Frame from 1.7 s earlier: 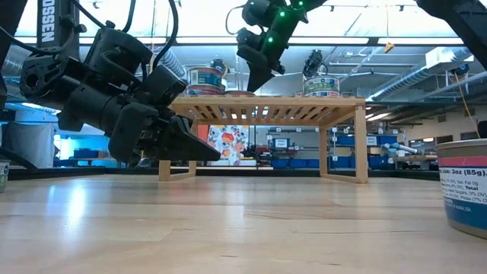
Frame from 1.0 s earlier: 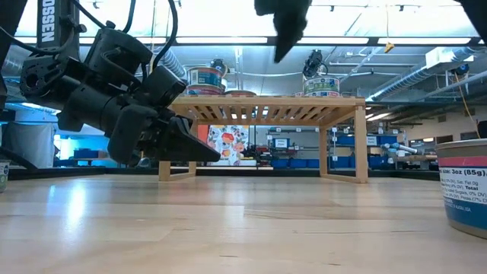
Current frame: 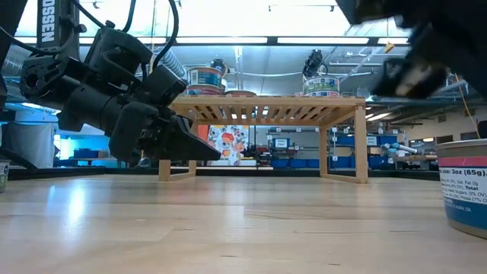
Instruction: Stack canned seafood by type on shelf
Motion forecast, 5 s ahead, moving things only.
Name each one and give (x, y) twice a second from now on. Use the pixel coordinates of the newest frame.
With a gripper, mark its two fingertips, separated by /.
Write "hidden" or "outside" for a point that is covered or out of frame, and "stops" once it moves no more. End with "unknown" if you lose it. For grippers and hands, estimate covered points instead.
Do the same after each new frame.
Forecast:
blue and pink tuna can: (479, 189) (459, 188) (399, 184) (330, 179) (306, 177) (297, 177) (288, 177) (288, 177) (286, 175) (282, 169) (273, 158)
robot's left gripper: (218, 156)/(218, 156) (216, 156)/(216, 156) (220, 147)/(220, 147) (219, 149)/(219, 149) (221, 149)/(221, 149) (244, 155)/(242, 155) (264, 131)/(264, 131) (267, 147)/(266, 147) (263, 154)/(263, 155) (260, 159)/(260, 159) (254, 168)/(254, 168)
robot's right gripper: outside outside (386, 159)/(385, 160) (317, 155)/(316, 156) (341, 119)/(341, 120) (331, 155)/(330, 155) (315, 150)/(314, 150) (312, 149)/(312, 149) (315, 125)/(315, 125) (331, 117)/(331, 117) (333, 117)/(332, 117)

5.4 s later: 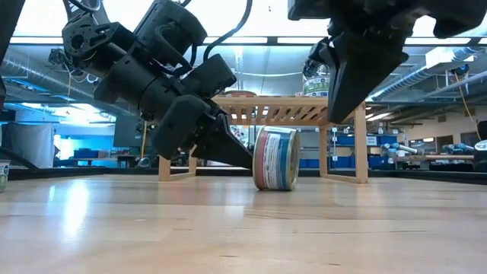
blue and pink tuna can: (276, 158) (277, 158) (276, 158) (283, 159) (287, 160) (289, 160) (291, 160) (296, 160) (301, 160) (304, 160) (306, 160)
robot's left gripper: (256, 165)/(256, 165) (238, 178)/(238, 178) (227, 180)/(227, 181) stops
robot's right gripper: (336, 122)/(334, 122) (318, 147)/(317, 147) (273, 160)/(273, 160) (273, 126)/(271, 123) (300, 125)/(281, 113) (309, 133)/(281, 120) (303, 135)/(276, 125) (313, 158)/(282, 148) (316, 147)/(287, 139) (311, 147)/(290, 141) (311, 147)/(291, 141)

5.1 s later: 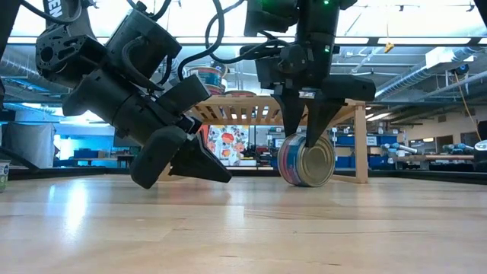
blue and pink tuna can: (306, 160) (281, 122) (255, 46) (258, 48) (244, 62) (242, 69) (241, 75) (242, 79) (241, 80) (242, 83) (241, 84)
robot's right gripper: (311, 147)/(292, 141) (288, 105)/(271, 100) (255, 34)/(247, 19) (258, 41)/(255, 25) (243, 59)/(243, 46) (242, 67)/(241, 54) (239, 74)/(238, 61) (244, 83)/(241, 68) (242, 87)/(240, 72) (243, 90)/(244, 78) (239, 90)/(241, 79)

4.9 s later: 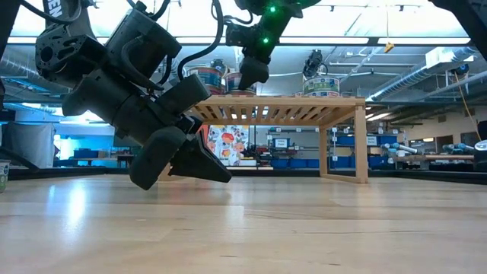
robot's left gripper: (229, 178)/(229, 179) (229, 178)/(229, 179) (229, 178)/(229, 179) (229, 178)/(229, 179) (229, 178)/(229, 179) (229, 178)/(229, 179) (229, 178)/(229, 179) (228, 178)/(228, 179) (233, 155)/(233, 156) (154, 124)/(152, 125) (2, 94)/outside
robot's right gripper: (240, 90)/(241, 79) (240, 82)/(243, 72) (241, 77)/(243, 72) (239, 73)/(240, 72) (246, 81)/(246, 81) (243, 82)/(243, 82) (234, 56)/(235, 56) (214, 42)/(215, 42) (248, 38)/(248, 38) (290, 59)/(290, 59) (292, 47)/(292, 47)

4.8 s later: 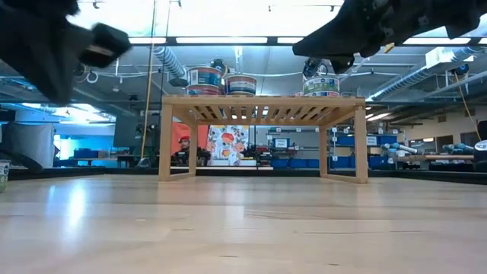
green and white seafood can: (2, 176) (2, 176) (2, 176) (33, 177) (72, 179) (85, 180) (104, 180) (153, 181) (195, 182) (212, 181) (226, 181)
robot's left gripper: (72, 108)/(68, 108) outside outside outside (79, 162)/(78, 162) (141, 139)/(140, 139) (74, 148)/(74, 148) (103, 173)/(102, 173) (186, 172)/(185, 172) (220, 140)/(220, 140) (200, 162)/(204, 159)
robot's right gripper: (293, 51)/(293, 52) (287, 39)/(286, 39) (283, 39)/(283, 39) (284, 35)/(284, 35) (284, 33)/(283, 33) (284, 33)/(283, 34) (284, 33)/(283, 34) (284, 35)/(284, 36) stops

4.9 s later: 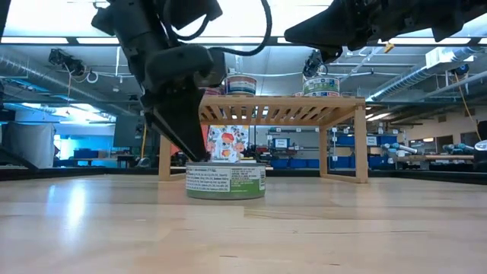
green and white seafood can: (226, 181) (226, 181) (220, 181) (215, 181) (215, 181) (215, 181) (215, 181) (213, 181) (210, 180) (207, 178) (204, 156)
robot's left gripper: (199, 160)/(203, 158) (198, 170)/(202, 166) (202, 167)/(202, 167) (217, 153)/(217, 153) (225, 149)/(225, 149) (236, 144)/(236, 144) (226, 145)/(226, 145) (212, 163)/(211, 161) (205, 169)/(205, 169) (205, 170)/(205, 170) (198, 179)/(198, 179)
robot's right gripper: (285, 37)/(284, 38) (285, 37)/(284, 38) (285, 37)/(284, 38) (285, 38)/(285, 39) (302, 66)/(301, 67) (266, 121)/(265, 121) (257, 141)/(256, 141) (250, 144)/(250, 144) (250, 144)/(250, 144) (250, 143)/(249, 143) (245, 138)/(244, 138)

